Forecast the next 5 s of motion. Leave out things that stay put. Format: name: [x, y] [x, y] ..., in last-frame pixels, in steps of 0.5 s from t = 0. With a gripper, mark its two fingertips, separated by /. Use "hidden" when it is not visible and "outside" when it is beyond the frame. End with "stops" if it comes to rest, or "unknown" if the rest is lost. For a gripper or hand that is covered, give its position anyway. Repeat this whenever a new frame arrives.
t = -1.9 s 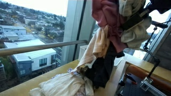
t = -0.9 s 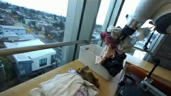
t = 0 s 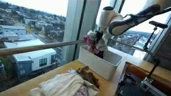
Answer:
pink cloth: [90, 42] [84, 47] [92, 54] [97, 55] [96, 54] hidden [100, 58] [100, 58] [100, 58] hidden hidden
black garment: [99, 55] hidden hidden [106, 60] [102, 57] [100, 54] [101, 55] hidden [101, 55] hidden hidden
off-white towel: [98, 41] [95, 49] [107, 54] [109, 54] [106, 55] [106, 59] [109, 62] [109, 62] hidden hidden hidden
gripper: [97, 44]/[97, 44] [93, 52]/[93, 52] [106, 57]/[106, 57] [109, 55]/[109, 55] [107, 53]/[105, 55] [108, 43]/[102, 48] [99, 41]/[91, 47] [89, 60]/[81, 68] [89, 72]/[80, 80] [92, 74]/[85, 81] [88, 80]/[86, 83]

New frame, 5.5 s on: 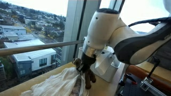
cream cloth: [59, 84] [80, 66] [101, 48] [110, 43] [110, 47] [103, 54] [102, 57] stops
brown plush animal: [85, 73] [102, 50] [118, 28] [125, 25] [122, 29] [112, 43] [110, 55] [116, 58] hidden [116, 58] hidden
purple checkered cloth: [68, 85] [66, 85] [64, 85] [64, 85] [64, 85] [64, 85] [64, 85] [64, 85] [64, 85] [60, 87] [53, 90]
gripper: [83, 72]/[82, 74] [98, 44]/[97, 45] [117, 29]/[116, 30] [124, 25]/[123, 25] [121, 30]/[120, 30] [113, 43]/[110, 44] [115, 31]/[107, 35] [98, 40]/[88, 47] [67, 70]/[54, 82] [60, 95]/outside outside

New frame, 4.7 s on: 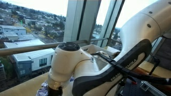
cream cloth: [102, 57] [102, 57] hidden [102, 57] [102, 57] [102, 57] [102, 57] [102, 57] [103, 58] [103, 58] [107, 58]
purple checkered cloth: [59, 87] [50, 91] [52, 83] [72, 55] [97, 41] [114, 40] [112, 45] [108, 48] [100, 50] [95, 54] [98, 54]
gripper: [58, 95]/outside outside [45, 83]/[45, 83] [67, 46]/[67, 46] [95, 35]/[95, 35] [117, 33]/[117, 33] [113, 42]/[113, 42] [106, 43]/[106, 43] [93, 46]/[93, 46] [85, 57]/[85, 57] [91, 55]/[91, 55]

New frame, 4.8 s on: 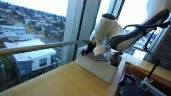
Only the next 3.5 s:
cream cloth: [103, 58] [111, 57] [111, 57] hidden hidden hidden hidden hidden
brown plush animal: [116, 59] [123, 58] [123, 58] [123, 58] [123, 59] [123, 61] stops
purple checkered cloth: [95, 54] [103, 53] [104, 51] [108, 53] [109, 56] [109, 58] stops
white plastic basket: [99, 64] [107, 62] [108, 62] [108, 62] [107, 63] [107, 64] [106, 66] [106, 66]
gripper: [87, 56]/[87, 56] [97, 54]/[97, 54] [99, 50]/[99, 50] [106, 50]/[106, 50] [106, 60]/[106, 60] [107, 61]/[103, 63] [110, 53]/[102, 57] [114, 47]/[105, 52]

